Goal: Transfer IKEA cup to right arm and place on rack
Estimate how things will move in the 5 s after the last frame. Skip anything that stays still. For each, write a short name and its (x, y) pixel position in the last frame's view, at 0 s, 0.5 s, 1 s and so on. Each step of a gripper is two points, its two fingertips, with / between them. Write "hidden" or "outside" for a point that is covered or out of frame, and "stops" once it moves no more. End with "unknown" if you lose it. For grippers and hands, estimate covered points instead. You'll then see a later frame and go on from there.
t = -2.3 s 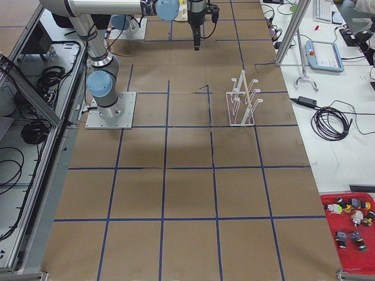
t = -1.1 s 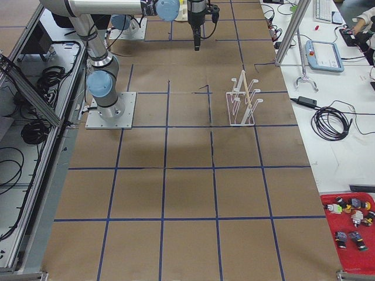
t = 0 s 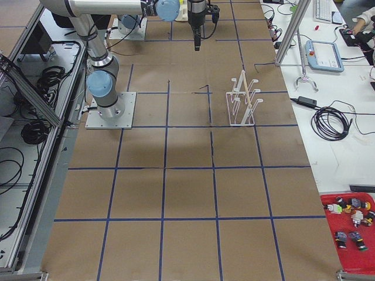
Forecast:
robot's left gripper: outside outside (197, 3)/(197, 9) (198, 7)/(198, 13) (200, 8)/(199, 14) (200, 11)/(200, 13) (200, 7)/(200, 7) outside outside outside outside
robot's right gripper: (197, 39)/(197, 50) (197, 39)/(197, 50) (197, 39)/(197, 51) (202, 40)/(202, 52) (213, 31)/(214, 44) (214, 33)/(213, 48) (213, 27)/(209, 43) (211, 23)/(204, 39) (211, 14)/(204, 31) (207, 11)/(199, 27) (207, 10)/(200, 26)

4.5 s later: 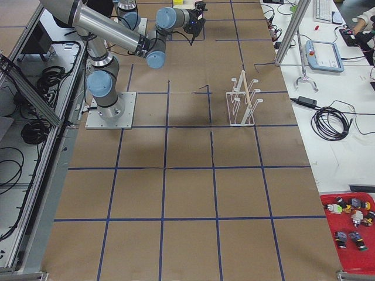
light blue cup: hidden hidden hidden (219, 1) (214, 7) (209, 12) (208, 13) stops
robot's left gripper: outside outside outside outside (209, 5)/(209, 5) (204, 12)/(204, 12) stops
robot's right gripper: (207, 11)/(199, 26) (207, 10)/(200, 26) (209, 14)/(201, 30) (209, 17)/(201, 32) (210, 19)/(202, 34) (211, 22)/(203, 36) (212, 24)/(203, 38) (212, 25)/(202, 38) (209, 23)/(199, 35) (209, 19)/(199, 31) (209, 15)/(199, 27)

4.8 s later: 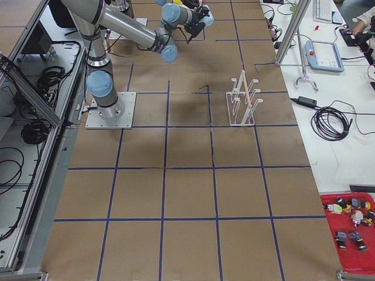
light blue cup: (207, 16) (207, 16) (207, 16) (207, 16) (207, 16) (207, 16) (207, 16) (210, 16) (216, 17) (226, 28) (235, 38)
robot's left gripper: (202, 13)/(201, 13) (202, 13)/(201, 13) (202, 13)/(201, 13) (202, 13)/(201, 13) (202, 13)/(201, 13) (202, 12)/(201, 12) (203, 12)/(201, 11) (205, 8)/(197, 7) (204, 0)/outside outside outside
robot's right gripper: (209, 17)/(199, 29) (212, 14)/(201, 26) (214, 15)/(204, 26) (215, 14)/(204, 26) (214, 15)/(205, 25) (214, 16)/(206, 24) (214, 15)/(206, 24) (214, 15)/(206, 24) (222, 16)/(214, 25) (235, 22)/(230, 34) (242, 30)/(240, 43)

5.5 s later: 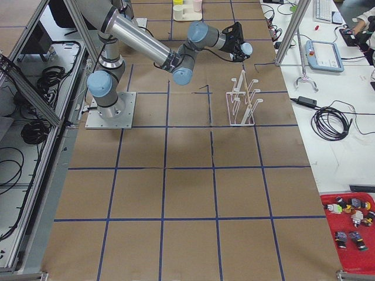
light blue cup: (245, 50) (250, 56) (256, 62) (261, 68) (261, 71) (260, 73) (256, 76) (256, 80) (255, 83) stops
robot's left gripper: outside outside outside outside outside/(180, 1) (180, 6)/(181, 12) (180, 9)/(180, 15) (180, 10)/(180, 14) (180, 12)/(180, 12) (181, 6)/(181, 6) outside
robot's right gripper: (247, 45)/(249, 56) (252, 52)/(255, 61) (263, 55)/(266, 64) (266, 61)/(270, 70) (266, 64)/(270, 72) (264, 66)/(268, 75) (260, 69)/(264, 78) (260, 65)/(265, 77) (261, 51)/(266, 65) (253, 23)/(253, 41) (237, 17)/(231, 34)

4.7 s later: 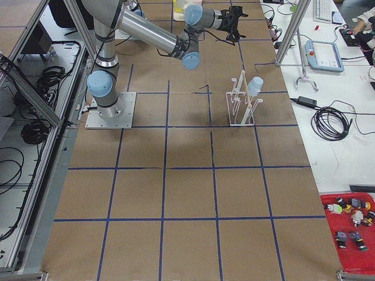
cream white cup: (179, 6) hidden hidden hidden hidden hidden (228, 4) (228, 9) (228, 13) (228, 17) (227, 17)
robot's left gripper: (182, 0)/(182, 0) outside outside outside outside outside (220, 6)/(220, 7) (222, 14)/(221, 14) (221, 15)/(221, 15) stops
robot's right gripper: (248, 18)/(246, 37) (234, 15)/(226, 32) (231, 15)/(222, 30) (230, 18)/(221, 33) (231, 19)/(222, 34) (231, 20)/(222, 34) (231, 20)/(222, 35) (231, 22)/(222, 37) (228, 23)/(218, 37) (228, 18)/(219, 32) (231, 16)/(222, 29)

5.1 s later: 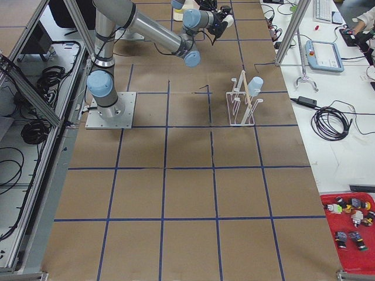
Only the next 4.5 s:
cream white cup: (227, 18) (227, 18) (227, 18) (227, 18) (227, 18) (227, 18) (231, 20) (236, 22) (244, 30) (254, 42)
robot's left gripper: (219, 16)/(219, 16) (219, 16)/(219, 16) (219, 16)/(219, 16) (219, 15)/(219, 15) (219, 15)/(219, 15) (222, 13)/(217, 15) (224, 9)/(215, 12) outside outside outside
robot's right gripper: (232, 15)/(223, 29) (234, 14)/(225, 28) (233, 14)/(225, 28) (233, 14)/(225, 26) (232, 15)/(226, 25) (232, 15)/(226, 25) (233, 15)/(226, 24) (237, 16)/(231, 26) (250, 21)/(246, 34) (258, 34)/(258, 47)

